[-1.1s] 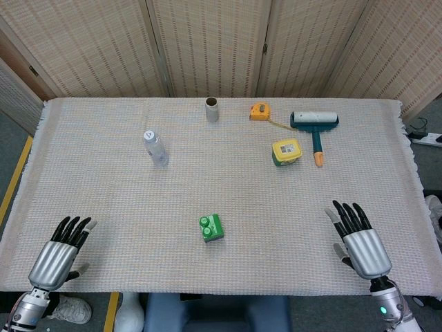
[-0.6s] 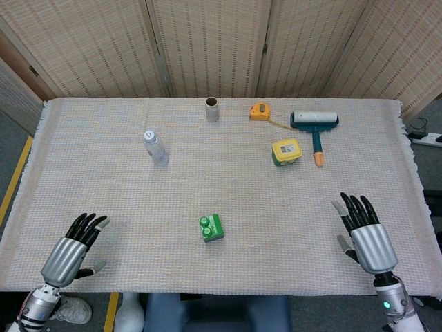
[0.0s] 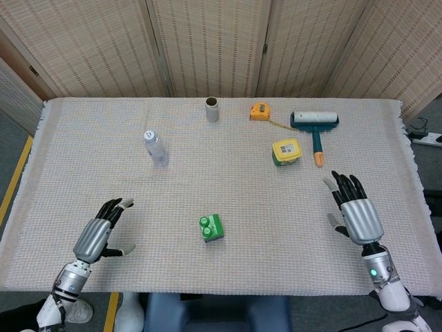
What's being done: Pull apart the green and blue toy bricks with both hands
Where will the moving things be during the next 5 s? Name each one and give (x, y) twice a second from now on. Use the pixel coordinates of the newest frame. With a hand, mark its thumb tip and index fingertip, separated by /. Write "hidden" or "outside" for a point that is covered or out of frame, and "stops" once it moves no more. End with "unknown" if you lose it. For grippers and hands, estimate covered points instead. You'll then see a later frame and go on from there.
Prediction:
green toy brick: (211, 227) (211, 227) (211, 227) (211, 227) (211, 227) (210, 227) (208, 226) (202, 216) (197, 201) (196, 194) (197, 193)
blue toy brick: (212, 230) (212, 230) (212, 230) (212, 230) (212, 230) (212, 230) (211, 228) (207, 218) (204, 204) (205, 197) (206, 197)
left robot hand: (135, 246)/(133, 200) (164, 249)/(161, 204) (184, 248)/(177, 202) (202, 247)/(194, 201) (208, 243)/(202, 197) (211, 244)/(209, 198) (215, 238)/(209, 200) (210, 227)/(205, 193) (204, 214)/(200, 179) (204, 207)/(199, 172) (204, 205)/(200, 171)
right robot hand: (329, 214)/(324, 178) (330, 212)/(326, 176) (331, 213)/(328, 176) (334, 214)/(330, 176) (335, 213)/(332, 176) (336, 212)/(333, 175) (336, 212)/(332, 176) (318, 214)/(314, 177) (291, 215)/(287, 178) (252, 208)/(247, 174) (219, 209)/(210, 175)

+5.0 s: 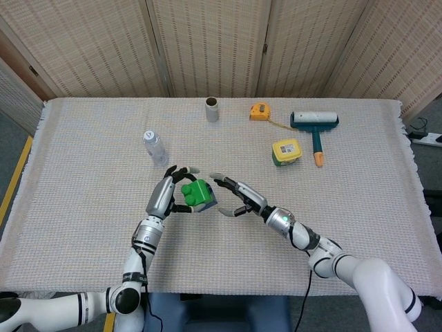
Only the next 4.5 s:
green toy brick: (197, 193) (199, 194) (198, 194) (197, 191) (183, 196) (175, 206) (182, 213) stops
blue toy brick: (206, 197) (208, 197) (207, 197) (212, 197) (226, 200) (252, 208) (260, 207) (253, 209) stops
left robot hand: (204, 205)/(200, 171) (206, 207)/(202, 172) (206, 207)/(202, 172) (204, 204)/(201, 169) (189, 208)/(188, 175) (178, 219)/(180, 184) (176, 225)/(183, 180) (168, 223)/(170, 176) (109, 234)/(112, 189) (80, 253)/(81, 210)
right robot hand: (219, 209)/(210, 175) (210, 210)/(200, 177) (209, 210)/(204, 181) (217, 209)/(211, 182) (233, 211)/(221, 187) (259, 219)/(246, 195) (270, 219)/(257, 190) (292, 216)/(279, 180) (337, 222)/(332, 186) (347, 243)/(343, 207)

